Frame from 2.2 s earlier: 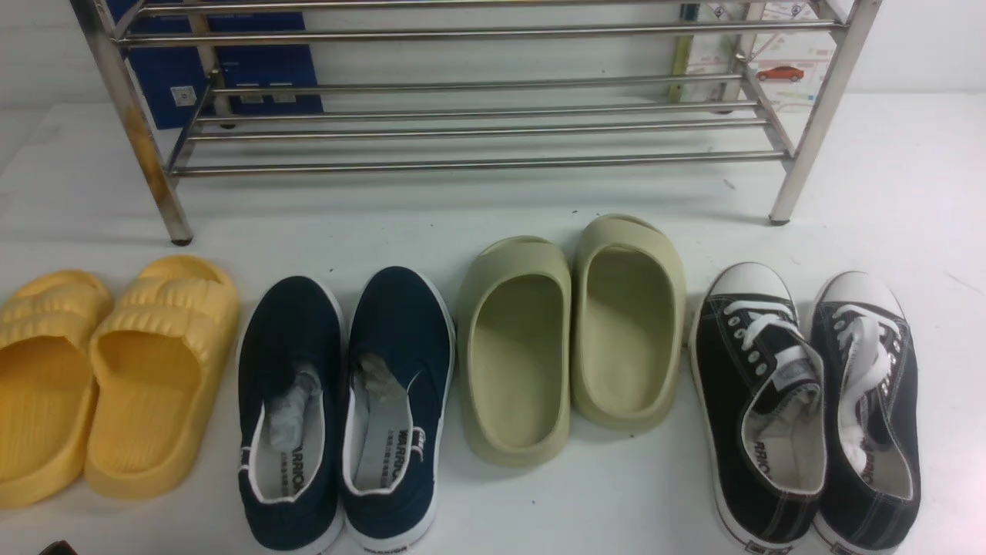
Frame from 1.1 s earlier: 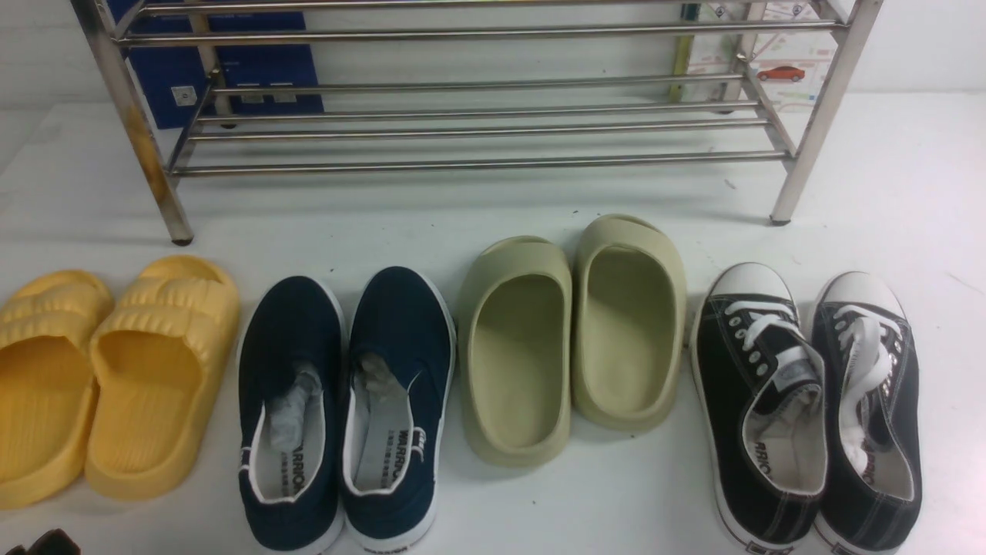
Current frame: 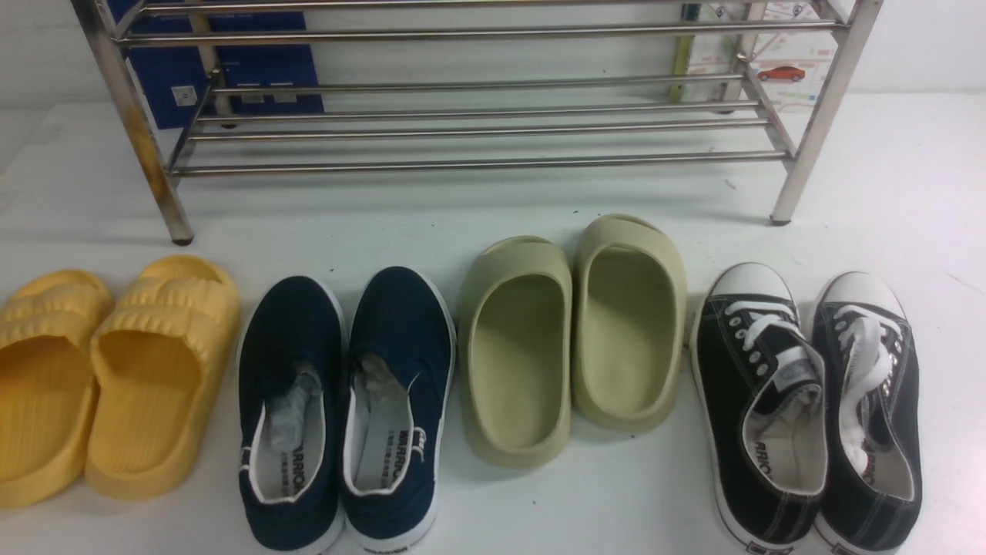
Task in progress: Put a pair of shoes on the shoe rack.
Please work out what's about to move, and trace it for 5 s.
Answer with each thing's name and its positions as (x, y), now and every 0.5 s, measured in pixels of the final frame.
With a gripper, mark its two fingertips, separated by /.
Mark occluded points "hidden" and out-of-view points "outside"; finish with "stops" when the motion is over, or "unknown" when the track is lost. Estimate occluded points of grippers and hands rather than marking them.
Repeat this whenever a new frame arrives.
navy slip-on shoe: (293, 413) (293, 413) (293, 413) (293, 413) (293, 413) (275, 381) (261, 329) (299, 273) (298, 207) (297, 162) (294, 152)
robot's left gripper: outside (97, 452)/(135, 427) (186, 523)/(241, 493) (140, 453)/(208, 422) (230, 454)/(292, 434) (255, 456)/(259, 455) (213, 370)/(218, 368) (261, 300)/(265, 298) (261, 214)/(265, 212) (271, 178)/(275, 177) (264, 171)/(267, 170)

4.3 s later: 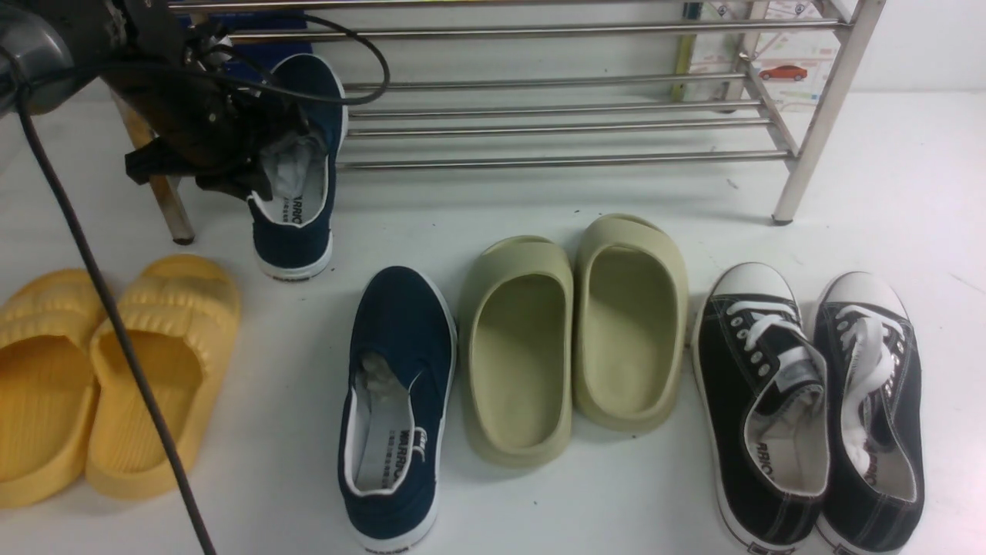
navy slip-on shoe: (297, 166) (295, 156) (293, 145) (285, 142) (284, 144) (283, 143) (283, 143) (282, 139) stops
robot's left gripper: (268, 192)/(271, 191) (267, 171)/(270, 170) (258, 170)/(262, 169) (244, 155)/(266, 147) (207, 140)/(235, 132) (212, 209)/(213, 209) (303, 249)/(303, 249) (273, 218)/(273, 217) (254, 211)/(254, 211) (185, 160)/(185, 160) (109, 245)/(109, 245)

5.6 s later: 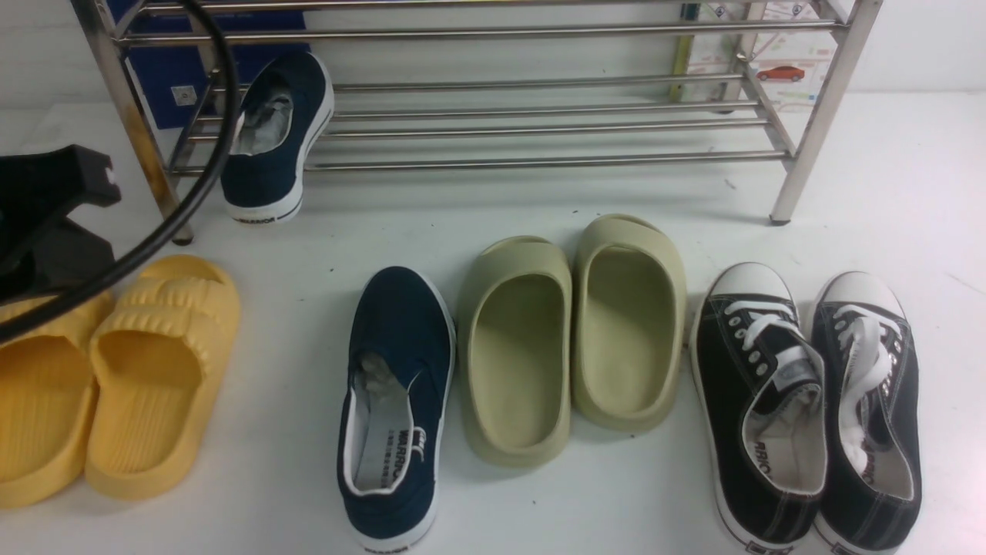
navy slip-on shoe: (396, 409) (396, 409) (396, 409) (396, 409) (392, 392) (374, 309) (370, 242) (376, 186) (379, 140) (374, 137) (369, 135)
robot's left gripper: (98, 262)/(98, 262) (99, 297)/(99, 297) (198, 457)/(199, 456) (349, 438)/(367, 434) (332, 480)/(392, 472) (339, 402)/(340, 402) (347, 279)/(348, 279) (361, 211)/(363, 211) (349, 187)/(350, 187) (343, 170)/(344, 169) (336, 150)/(354, 146)

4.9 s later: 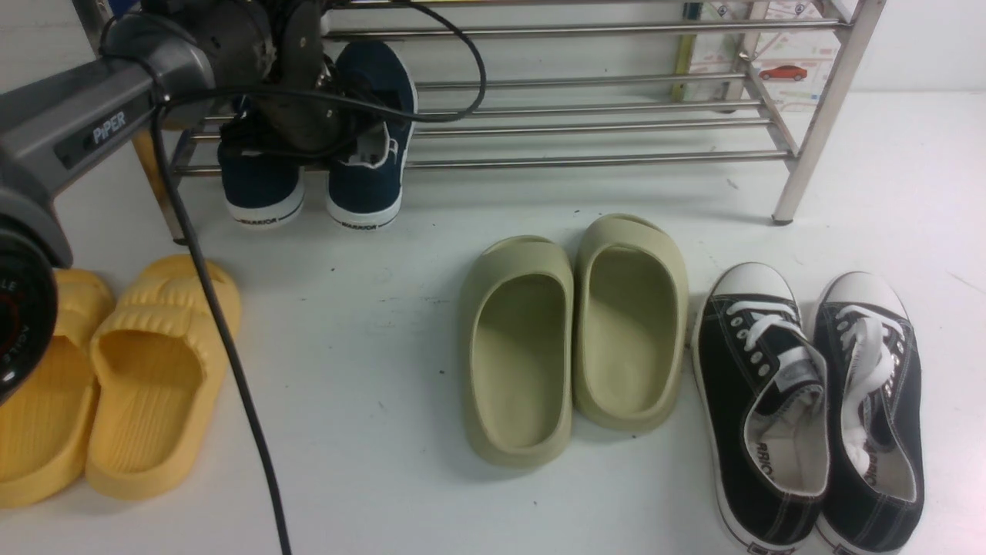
robot's left gripper: (339, 157)/(350, 155) (310, 119)/(345, 111) (377, 217)/(377, 217) (372, 236)/(372, 235) (365, 194)/(365, 194) (364, 197)/(366, 197) (348, 206)/(375, 203) (257, 82)/(275, 79) outside outside outside

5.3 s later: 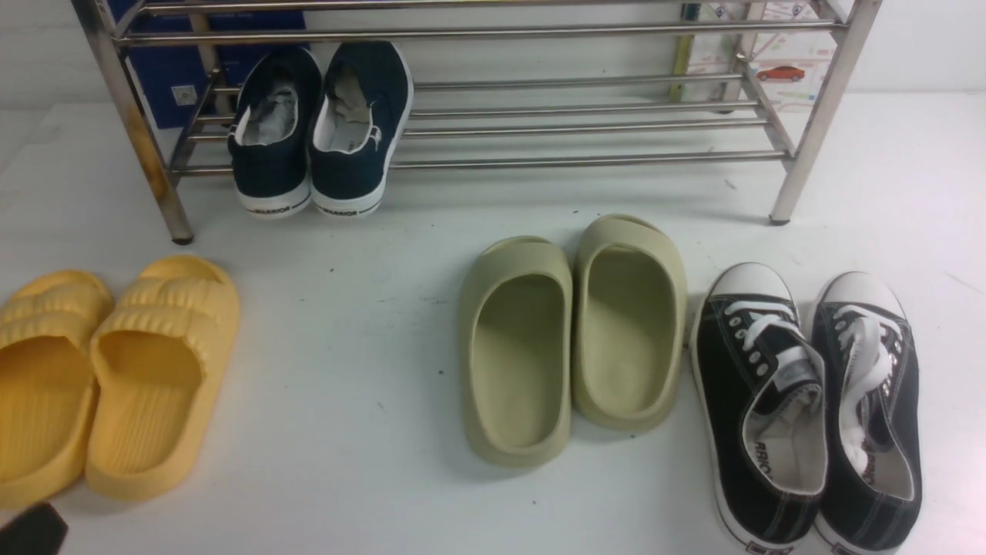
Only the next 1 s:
robot's left gripper: (30, 534)/(30, 534) outside outside

